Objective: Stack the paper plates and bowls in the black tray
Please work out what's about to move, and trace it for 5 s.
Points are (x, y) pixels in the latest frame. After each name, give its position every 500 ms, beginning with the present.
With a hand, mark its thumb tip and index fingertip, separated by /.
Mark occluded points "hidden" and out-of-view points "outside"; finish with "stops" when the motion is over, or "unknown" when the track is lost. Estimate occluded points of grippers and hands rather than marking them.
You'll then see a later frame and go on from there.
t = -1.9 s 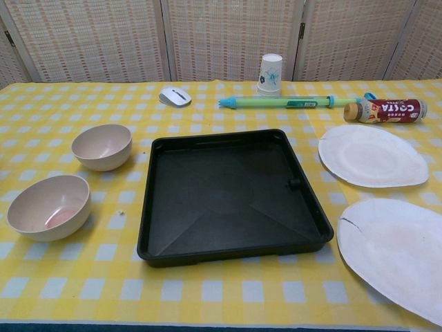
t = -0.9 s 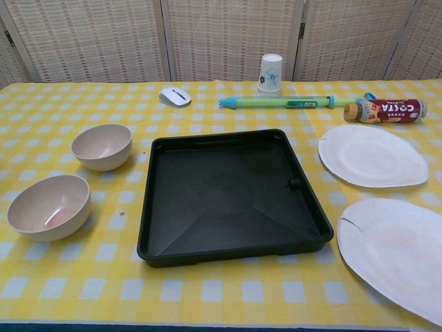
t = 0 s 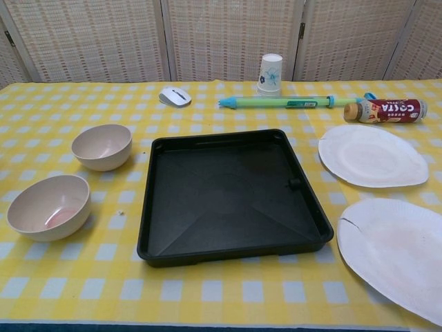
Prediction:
torn white paper plate: (413, 260) (413, 260) (413, 260) (412, 253) (417, 224) (403, 180) (357, 153) (276, 168) (231, 174) (227, 183) (229, 194)
white paper plate: (372, 156) (372, 156) (372, 156) (372, 156) (372, 156) (366, 155) (360, 154) stops
right robot hand: outside outside outside (441, 280)/(441, 259) outside outside (423, 160)/(423, 147) (329, 174)/(325, 164) (275, 179)/(270, 171) (276, 187)/(242, 146) (298, 194)/(244, 129)

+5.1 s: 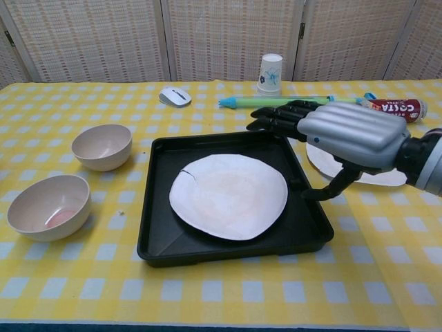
white paper plate: (360, 154) (360, 154) (360, 154) (360, 154) (360, 154) (360, 154) (359, 152) (361, 143) (358, 125) (308, 120) (244, 146)
right robot hand: (303, 195)/(247, 128) (391, 179)/(359, 136) (432, 190)/(417, 161) (420, 195)/(409, 170) (406, 193)/(398, 173) (392, 189)/(387, 174) (383, 182)/(381, 174) (387, 160)/(389, 154) (392, 130)/(395, 123) (345, 129)/(347, 122) (280, 152)/(280, 146)

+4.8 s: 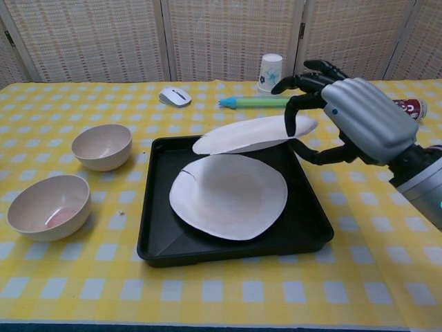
white paper plate: (254, 135) (230, 162) (229, 179) (229, 187) stops
beige bowl with pink stain: (50, 207) (50, 207) (50, 207) (50, 207) (50, 207) (50, 207) (50, 207) (50, 207) (50, 207) (58, 207) (71, 206)
left robot hand: outside outside outside outside outside outside (0, 239)/(8, 201) (12, 242)/(27, 210) (27, 242)/(44, 218) (35, 234)/(47, 218) (39, 221)/(46, 213)
right robot hand: (291, 142)/(291, 135) (263, 168)/(264, 162) (262, 195)/(253, 183) (273, 220)/(244, 169) (333, 192)/(305, 117) outside outside outside outside outside outside

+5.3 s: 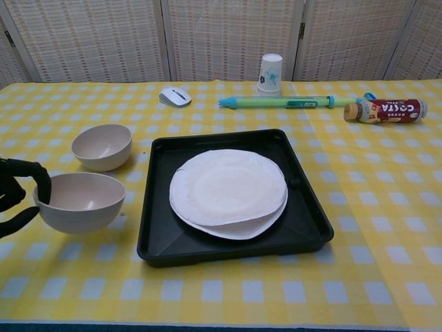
beige bowl with pink stain: (79, 202) (117, 176) (183, 158) (223, 159) (232, 166) (238, 172) (231, 177) stops
left robot hand: (37, 209)/(44, 203) (76, 185)/(82, 178) (151, 164)/(156, 156) (198, 158)/(203, 150) (216, 162)/(220, 153) (221, 181)/(235, 119) (198, 177)/(216, 96) (38, 176)/(55, 96) outside (49, 161)/(66, 121) (97, 172)/(105, 150)
right robot hand: outside outside outside outside outside outside outside outside (416, 183)/(383, 115) (441, 176)/(435, 98) outside

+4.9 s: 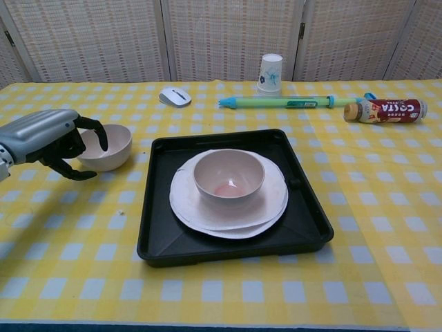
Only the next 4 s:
beige bowl: (102, 147) (102, 147) (115, 146) (136, 139) (177, 131) (217, 144) (226, 161) (229, 171) (229, 172)
left robot hand: (95, 174)/(105, 149) (102, 167)/(106, 153) (110, 162)/(111, 152) (117, 152)/(118, 143) (149, 148)/(150, 138) (190, 162)/(191, 152) (202, 179)/(202, 169) (205, 192)/(218, 166) (122, 174)/(145, 100)

